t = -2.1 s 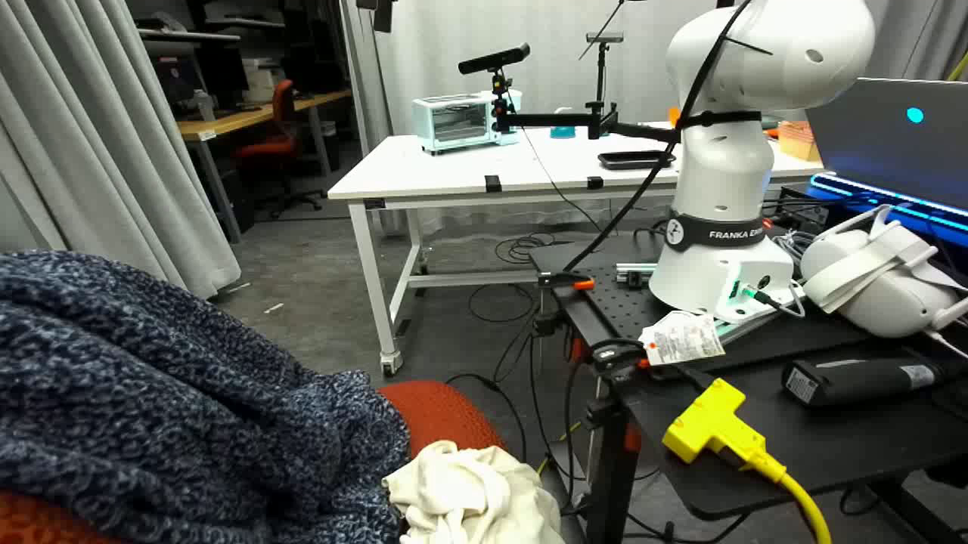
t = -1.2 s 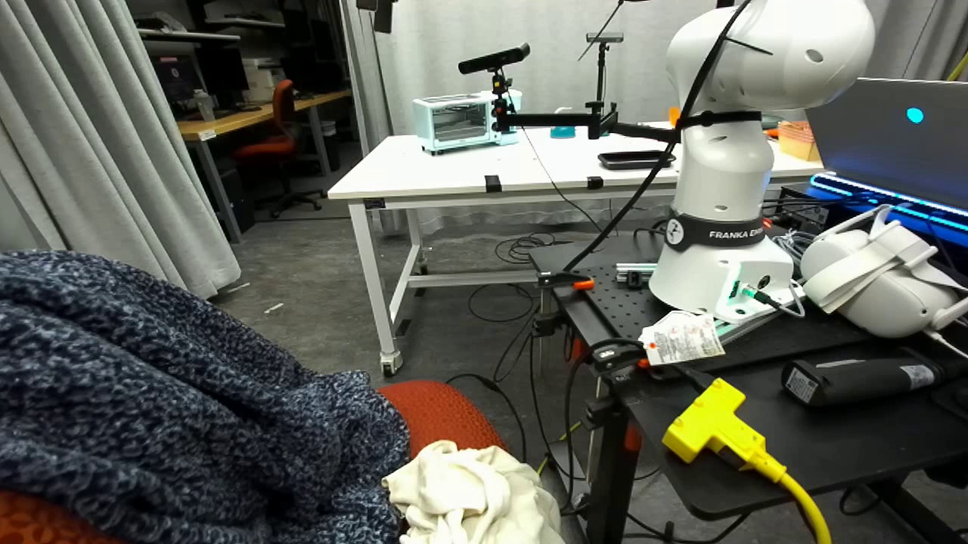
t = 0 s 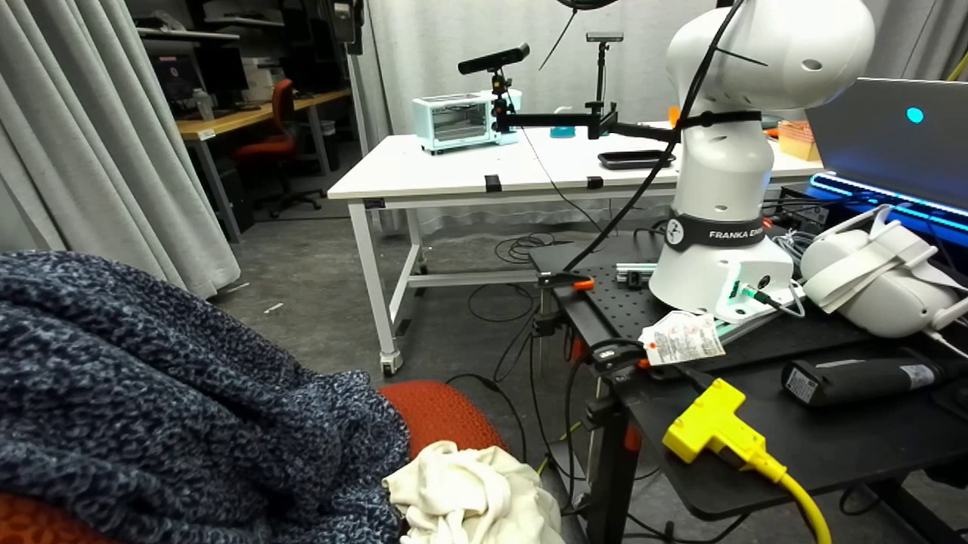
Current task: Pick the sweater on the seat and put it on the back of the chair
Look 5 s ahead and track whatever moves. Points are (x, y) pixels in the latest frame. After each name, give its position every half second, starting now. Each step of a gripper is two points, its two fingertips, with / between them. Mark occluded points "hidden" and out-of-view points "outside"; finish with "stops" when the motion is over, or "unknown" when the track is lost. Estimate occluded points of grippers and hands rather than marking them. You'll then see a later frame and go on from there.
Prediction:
gripper: (355, 53)/(347, 43) (351, 63)/(342, 55) (410, 155)/(413, 156) (474, 211)/(489, 216) (471, 216)/(488, 221) (460, 294)/(483, 300) (468, 345)/(497, 354) (446, 341)/(478, 358) (437, 375)/(473, 402) (443, 415)/(479, 445) (448, 459)/(484, 493)

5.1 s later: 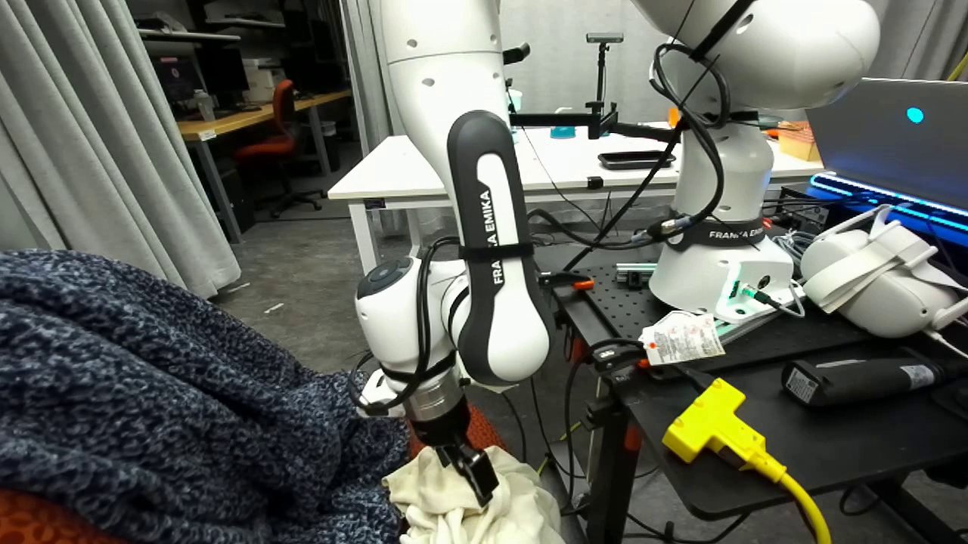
cream sweater: (473, 505) (473, 506) (473, 505) (471, 496) (457, 471) (403, 416) (326, 391) (243, 384) (198, 395) (186, 422) (174, 449)
gripper: (449, 464)/(485, 498) (462, 483)/(496, 519) (463, 489)/(480, 508) (444, 469)/(448, 473) (428, 395)/(433, 399) (346, 289)/(351, 293) (149, 122)/(152, 124) outside outside outside outside

